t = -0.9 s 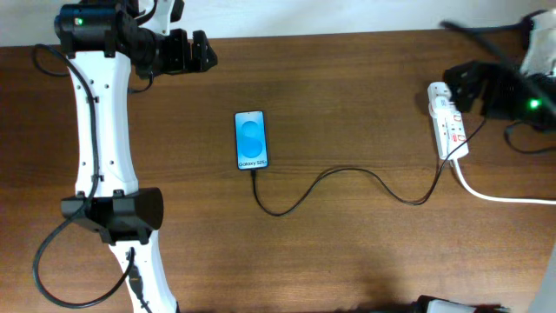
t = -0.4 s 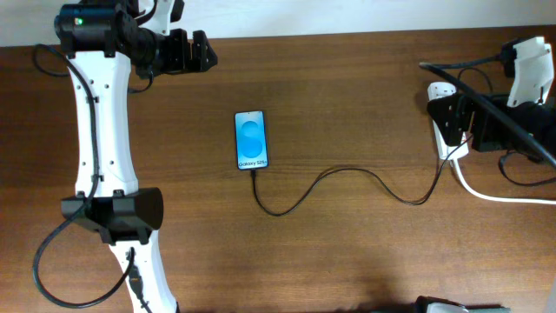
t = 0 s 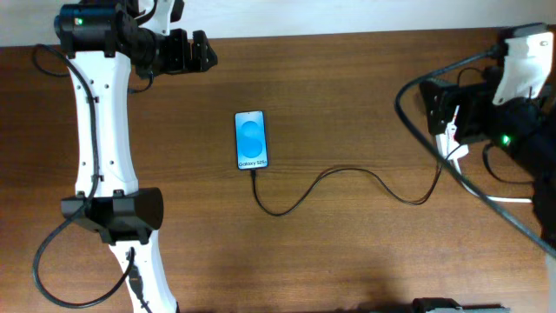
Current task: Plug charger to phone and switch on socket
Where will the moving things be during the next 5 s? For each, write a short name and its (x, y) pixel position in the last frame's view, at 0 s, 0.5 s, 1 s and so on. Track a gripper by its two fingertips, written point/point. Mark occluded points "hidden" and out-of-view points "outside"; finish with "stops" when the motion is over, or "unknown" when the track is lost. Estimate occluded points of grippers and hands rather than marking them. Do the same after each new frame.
robot's left gripper: (176, 66)/(215, 60) (176, 66)/(215, 60) (176, 66)/(215, 60) (176, 66)/(215, 60) (175, 78)/(214, 72) (139, 140)/(187, 139) (132, 184)/(181, 181) (139, 200)/(185, 197) stops
robot's right gripper: (422, 84)/(481, 73) (424, 159)/(476, 162) (400, 181)/(443, 182) (395, 186)/(437, 187) stops

